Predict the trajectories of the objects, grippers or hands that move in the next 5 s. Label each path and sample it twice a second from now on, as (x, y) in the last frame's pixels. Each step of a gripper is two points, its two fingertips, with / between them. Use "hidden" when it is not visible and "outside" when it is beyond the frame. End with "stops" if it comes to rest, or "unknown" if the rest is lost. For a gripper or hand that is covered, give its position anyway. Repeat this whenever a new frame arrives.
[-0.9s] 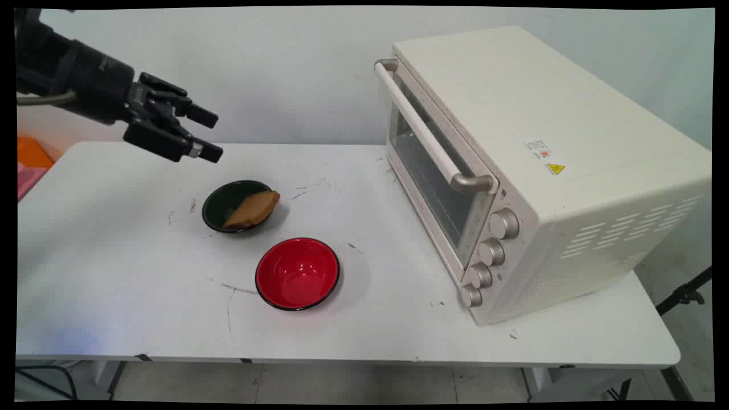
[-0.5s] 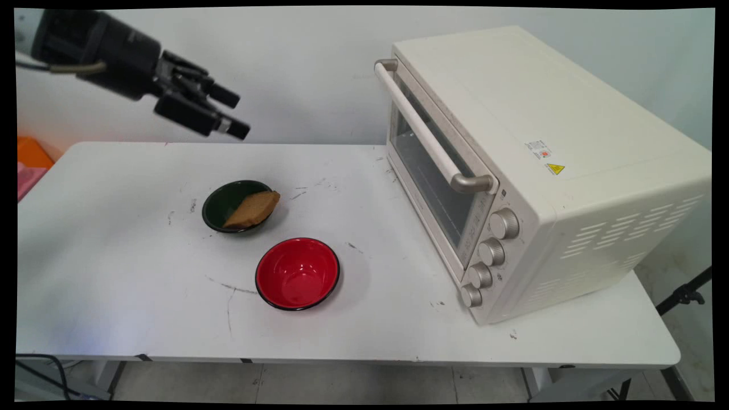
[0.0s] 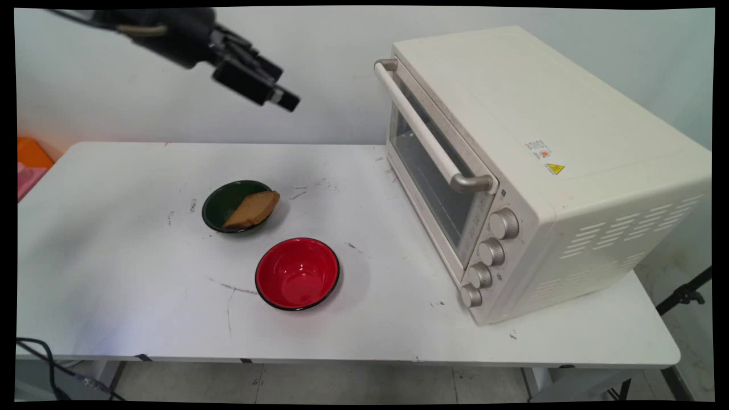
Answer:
cream oven door with glass window and handle: (433, 161) (433, 161) (433, 161) (433, 161) (433, 161) (433, 161) (433, 161) (432, 161) (426, 162) (416, 166) (404, 171)
black robot gripper: (295, 105)/(280, 75) (353, 88)/(336, 61) (394, 88)/(378, 68) (415, 93)/(402, 76) (422, 100)/(413, 85) (427, 106)/(418, 93) (429, 114)/(424, 102) (431, 121)/(425, 111) (419, 130)/(413, 120) (404, 138)/(396, 130) (382, 154)/(375, 147)

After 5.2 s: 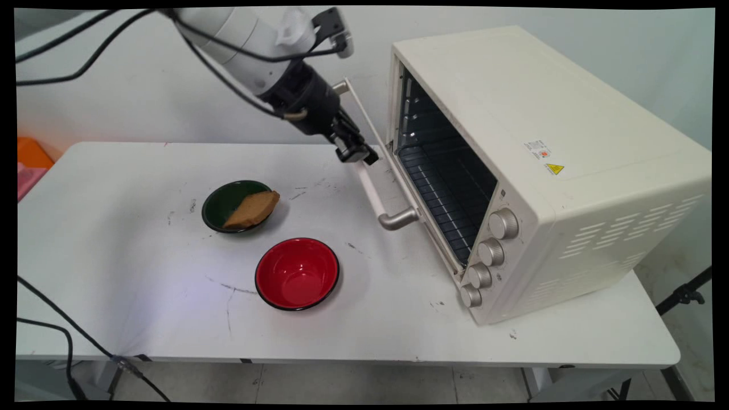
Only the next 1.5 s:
cream oven door with glass window and handle: (399, 173) (389, 180) (381, 187) (374, 194)
black robot gripper: (372, 161)/(366, 154) (357, 175)/(349, 169) (342, 187)/(334, 182) (329, 198)/(322, 191)

